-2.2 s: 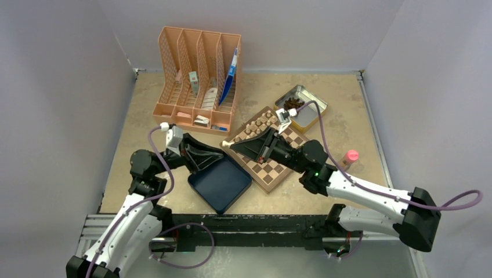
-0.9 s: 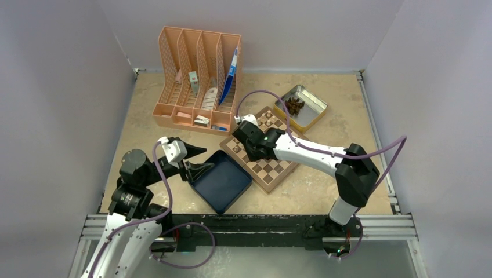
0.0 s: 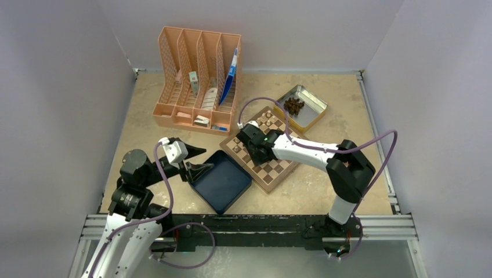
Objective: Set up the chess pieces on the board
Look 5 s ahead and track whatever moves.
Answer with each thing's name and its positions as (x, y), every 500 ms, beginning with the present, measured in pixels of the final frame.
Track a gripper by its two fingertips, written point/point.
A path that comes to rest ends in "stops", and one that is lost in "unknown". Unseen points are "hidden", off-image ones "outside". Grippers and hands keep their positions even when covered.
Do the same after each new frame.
robot's right gripper: (259, 161)/(262, 159) (255, 152)/(258, 151) (239, 138)/(241, 137) (231, 137)/(234, 136) (230, 141)/(233, 140) (230, 143)/(232, 141) (230, 144)/(232, 143) (230, 144)/(233, 142) (230, 144)/(234, 142) (230, 144)/(234, 142) (227, 135)/(232, 133)

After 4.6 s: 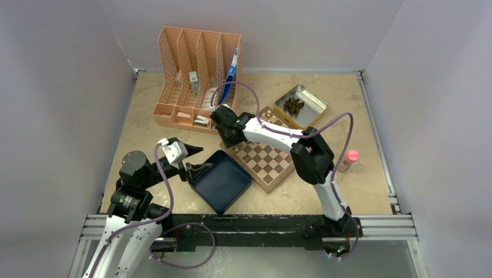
tall light wooden chess piece: hidden hidden hidden hidden hidden hidden hidden hidden (233, 162) (227, 169) (227, 172)
robot's left gripper: (204, 149)/(212, 162) (204, 148)/(212, 162) (203, 147)/(211, 161) (203, 147)/(212, 162) (203, 148)/(212, 162) (203, 148)/(212, 162) (203, 148)/(212, 162) (211, 151)/(216, 166) (223, 151)/(222, 168) (226, 156)/(223, 174) (228, 163)/(225, 174)
robot's right gripper: (229, 144)/(234, 141) (230, 131)/(235, 129) (253, 138)/(257, 137) (250, 138)/(255, 137) (251, 142)/(255, 141) (251, 142)/(254, 141) (252, 137)/(255, 136) (252, 139)/(254, 138) (235, 168)/(236, 167) (230, 172)/(231, 171) (230, 175)/(230, 173)

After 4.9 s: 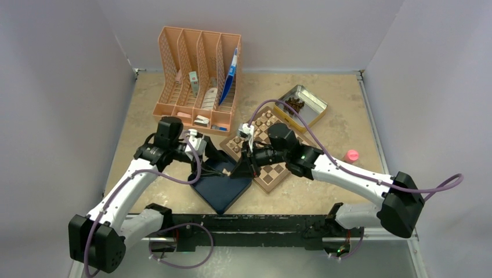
tall light wooden chess piece: (227, 173) (227, 168) (227, 164) (227, 156) (225, 148) (224, 147) (223, 147) (222, 147) (227, 140) (244, 122) hidden
robot's left gripper: (228, 162)/(225, 174) (227, 168)/(226, 172) (226, 163)/(225, 168) (225, 151)/(225, 156) (222, 142)/(222, 146) (221, 144)/(222, 149) (222, 143)/(222, 148) (222, 145)/(223, 150) (220, 142)/(223, 155) (213, 138)/(222, 157) (204, 141)/(216, 159)
robot's right gripper: (230, 175)/(230, 174) (229, 174)/(230, 172) (228, 170)/(230, 162) (233, 159)/(233, 152) (231, 153)/(231, 148) (228, 148)/(228, 146) (229, 146)/(229, 145) (227, 146)/(228, 146) (233, 139)/(233, 138) (246, 119)/(248, 119) (250, 124)/(252, 123)

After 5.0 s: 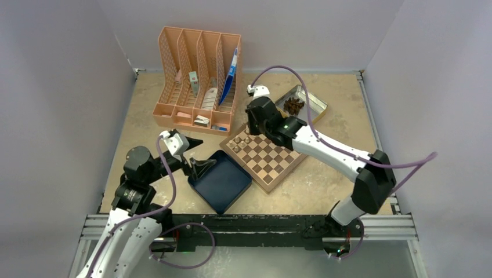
robot's right gripper: (249, 124)/(252, 123) (240, 126)/(242, 125) (242, 130)/(244, 129) (241, 129)/(243, 128) (241, 132)/(244, 131) (238, 130)/(243, 128) (242, 121)/(249, 120) (255, 128)/(261, 128) (253, 131)/(259, 132) stops

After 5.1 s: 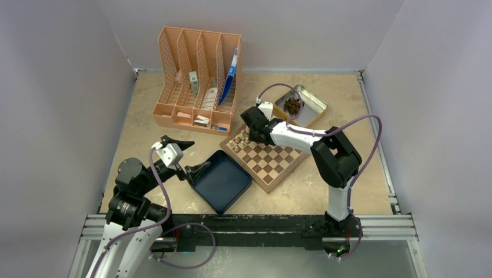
light wooden pawn: hidden hidden hidden hidden (237, 167) (230, 172) (226, 172) stops
robot's left gripper: (195, 142)/(209, 161) (195, 142)/(209, 161) (193, 139)/(210, 158) (206, 139)/(219, 158) (225, 157)/(223, 178) (229, 160)/(224, 179) (229, 165)/(224, 180) stops
robot's right gripper: (254, 135)/(259, 136) (258, 139)/(260, 139) (262, 147)/(264, 147) (249, 148)/(250, 147) (240, 168)/(241, 166) (230, 178)/(231, 177) (227, 174)/(227, 172) stops

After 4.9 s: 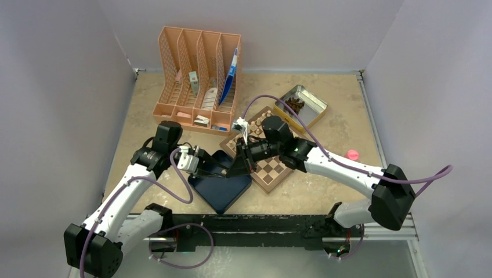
light wooden pawn: (224, 171) (224, 170) (224, 161) (221, 153) (224, 148) (232, 140) (245, 127) hidden hidden hidden hidden
robot's left gripper: (227, 169)/(225, 176) (227, 170)/(226, 174) (226, 159)/(225, 163) (222, 148)/(223, 152) (223, 148)/(223, 151) (222, 145)/(225, 160) (217, 144)/(224, 169) (205, 143)/(217, 170) stops
robot's right gripper: (226, 175)/(226, 174) (226, 175)/(226, 173) (227, 159)/(229, 156) (226, 152)/(227, 151) (224, 150)/(225, 150) (236, 137)/(237, 137) (254, 129)/(256, 129) (257, 137)/(259, 137) (254, 136)/(256, 136) stops

